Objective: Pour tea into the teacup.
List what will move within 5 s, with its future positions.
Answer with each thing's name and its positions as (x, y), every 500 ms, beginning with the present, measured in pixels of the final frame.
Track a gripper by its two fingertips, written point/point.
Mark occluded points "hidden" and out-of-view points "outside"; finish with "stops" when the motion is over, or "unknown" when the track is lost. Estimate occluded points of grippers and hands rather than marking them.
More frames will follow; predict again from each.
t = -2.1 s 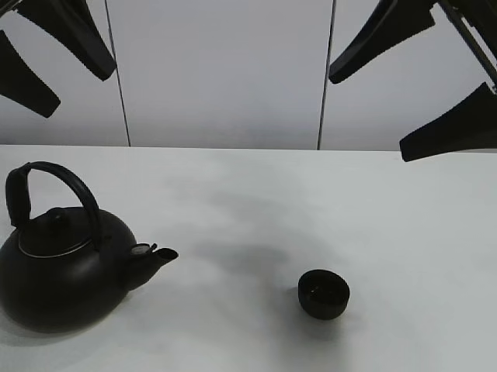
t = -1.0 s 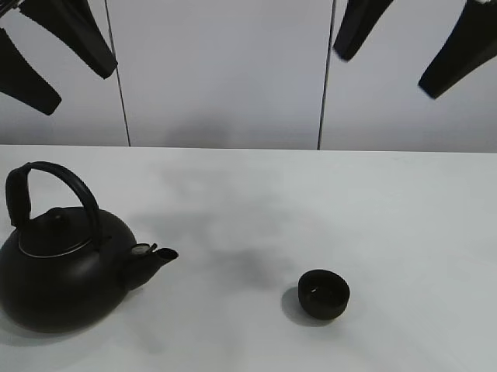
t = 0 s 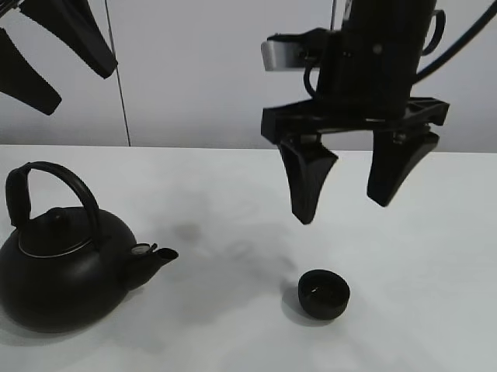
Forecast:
small black teacup: (324, 295) (324, 295) (324, 295) (324, 295) (324, 295) (324, 295) (324, 295) (324, 295) (324, 294) (323, 294) (284, 255)
right gripper: (305, 222)/(380, 203) (309, 276)/(387, 260) (300, 298)/(381, 290) (293, 307)/(374, 304) (297, 302)/(381, 301) (302, 294)/(387, 291) (292, 294)/(372, 291) (286, 304)/(364, 303) (296, 307)/(353, 306) (296, 306)/(353, 305) (257, 265)/(313, 267)

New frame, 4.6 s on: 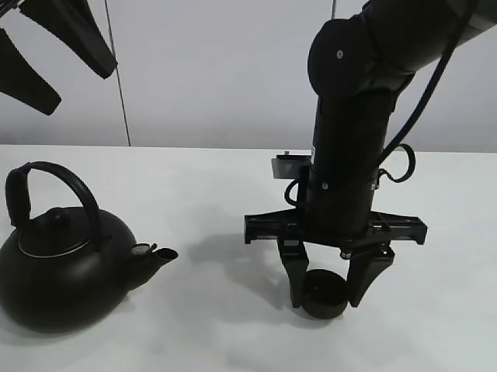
small black teacup: (323, 294) (275, 245) (239, 252) (222, 264) (214, 264) (210, 262) (207, 262) stops
right gripper: (296, 306)/(353, 305) (247, 254)/(303, 257) (211, 261)/(266, 263) (195, 274)/(248, 274) (188, 274)/(240, 275) (184, 272)/(236, 274) (181, 270)/(234, 272) (171, 259)/(238, 266) (213, 213)/(286, 219) (367, 101)/(411, 105) (481, 22)/(495, 27)

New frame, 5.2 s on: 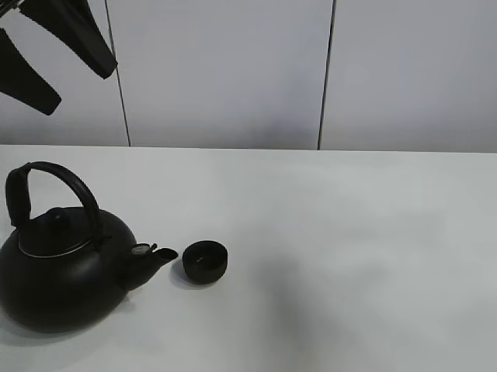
left gripper: (110, 71)/(55, 108) (110, 71)/(55, 108) (110, 71)/(55, 108) (110, 71)/(55, 108) (110, 71)/(55, 108) (111, 71)/(55, 107) (112, 64)/(56, 98) (92, 57)/(37, 77) outside outside outside

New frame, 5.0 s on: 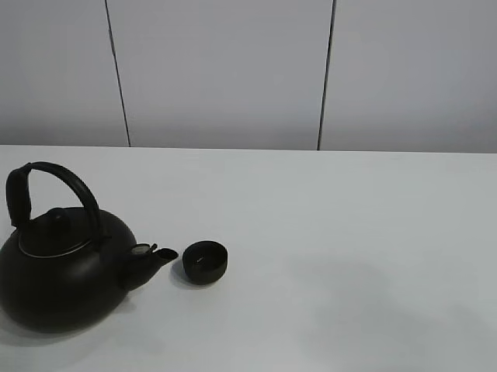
black teapot: (68, 260) (68, 260) (68, 260) (68, 260) (68, 259) (65, 259) (63, 258) (53, 247) (59, 214) (86, 198) (81, 189)
left gripper: outside (1, 152)/(0, 203) (0, 167)/(8, 223) (14, 176)/(26, 215) (30, 183)/(36, 193) (33, 188)/(38, 196) (36, 194)/(40, 200) (27, 185)/(31, 190) (29, 152)/(34, 156) (60, 134)/(65, 138) (60, 127)/(65, 131)

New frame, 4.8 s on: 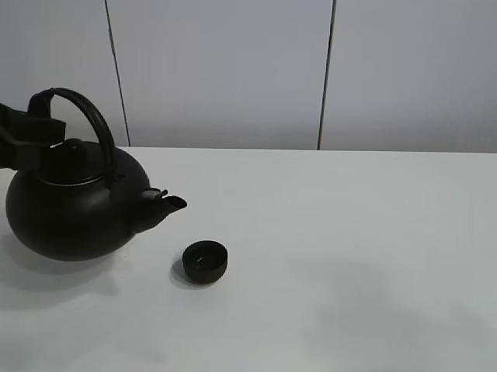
black teapot: (82, 190) (80, 187) (77, 187) (72, 189) (84, 192) (85, 201) (106, 189) (102, 193) (100, 195) stops
left gripper: (61, 128)/(65, 132) (60, 126)/(64, 130) (57, 128)/(61, 132) (51, 130)/(55, 135) (62, 134)/(67, 138) (65, 144)/(69, 149) (87, 131)/(91, 135) (86, 134)/(90, 139) stops

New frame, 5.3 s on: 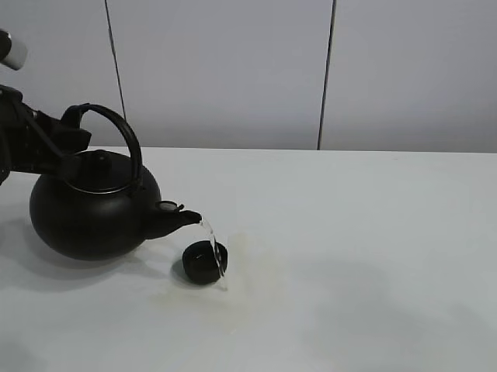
black teapot: (98, 197) (98, 195) (111, 180) (109, 175) (75, 208) (56, 234) (55, 246) (56, 252) stops
left gripper: (85, 137)/(89, 142) (82, 137)/(86, 142) (86, 125)/(90, 130) (79, 122)/(84, 127) (43, 153)/(48, 158) (27, 173)/(32, 178) (25, 185)/(30, 190) (27, 193)/(31, 198) (28, 189)/(33, 194) (31, 181)/(36, 187) (26, 179)/(32, 196)

